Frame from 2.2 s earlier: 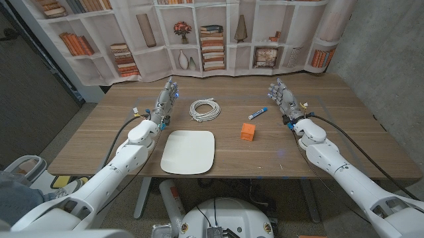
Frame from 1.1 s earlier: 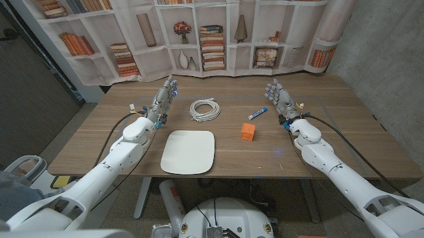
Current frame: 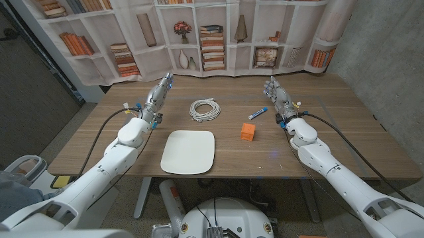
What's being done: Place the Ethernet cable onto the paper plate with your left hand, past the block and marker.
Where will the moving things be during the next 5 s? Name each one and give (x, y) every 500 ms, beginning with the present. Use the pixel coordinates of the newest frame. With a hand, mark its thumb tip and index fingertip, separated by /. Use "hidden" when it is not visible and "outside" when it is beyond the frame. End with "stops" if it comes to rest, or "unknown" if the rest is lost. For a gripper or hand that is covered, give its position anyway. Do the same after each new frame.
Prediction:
left robot hand: (168, 73)/(172, 75) (171, 72)/(173, 74) (174, 73)/(173, 73) (178, 76)/(176, 72) (182, 79)/(177, 74) (185, 81)/(179, 74) (188, 84)/(181, 75) (192, 86)/(184, 75) (195, 89)/(187, 76) (200, 93)/(191, 79) (202, 97)/(193, 81)

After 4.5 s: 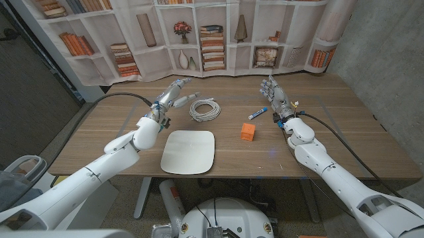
left robot hand: (200, 93)/(191, 79) (202, 97)/(193, 81) (204, 100)/(195, 83) (204, 103)/(197, 86) (204, 106)/(198, 89) (206, 110)/(200, 93) (208, 113)/(202, 96) (208, 114)/(204, 98) (209, 116)/(206, 99) (210, 117)/(208, 101) (211, 118)/(209, 103)

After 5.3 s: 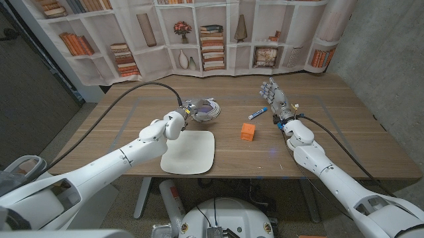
left robot hand: (211, 118)/(210, 104) (210, 118)/(208, 106) (209, 119)/(207, 108) (209, 119)/(206, 109) (208, 120)/(205, 109) (207, 119)/(204, 109) (205, 118)/(203, 109) (203, 116)/(202, 107) (202, 114)/(201, 105) (200, 112)/(201, 103) (199, 110)/(200, 102)

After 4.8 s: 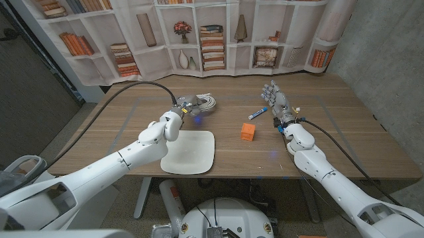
left robot hand: (199, 110)/(200, 102) (197, 108)/(199, 102) (196, 107)/(197, 100) (195, 107)/(196, 100) (193, 108)/(194, 100) (192, 109)/(192, 100) (193, 111)/(193, 102) (193, 113)/(194, 104) (193, 115)/(194, 106) (194, 118)/(194, 109) (195, 120)/(195, 112)

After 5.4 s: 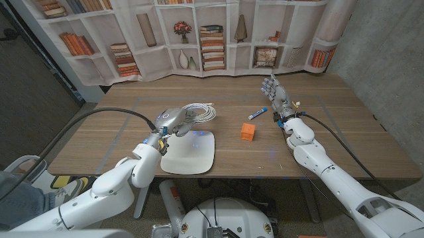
coiled white Ethernet cable: (198, 113) (200, 116) (201, 118) (201, 121) (199, 124) (197, 128) (195, 131) (193, 135) (192, 138) (193, 141) (192, 143)
left robot hand: (194, 122)/(195, 114) (194, 126)/(196, 118) (194, 128)/(196, 120) (194, 130)/(196, 123) (193, 133)/(195, 126) (190, 138)/(192, 130) (188, 141)/(190, 134) (187, 145)/(189, 138) (186, 148)/(189, 140) (186, 150)/(189, 143) (187, 152)/(189, 145)

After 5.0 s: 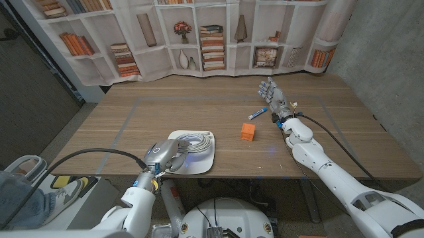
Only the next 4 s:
left robot hand: (187, 152)/(189, 145) (187, 153)/(189, 145) (187, 153)/(189, 146) (188, 155)/(190, 148) (189, 157)/(192, 149) (190, 159)/(193, 150) (191, 160)/(194, 151) stops

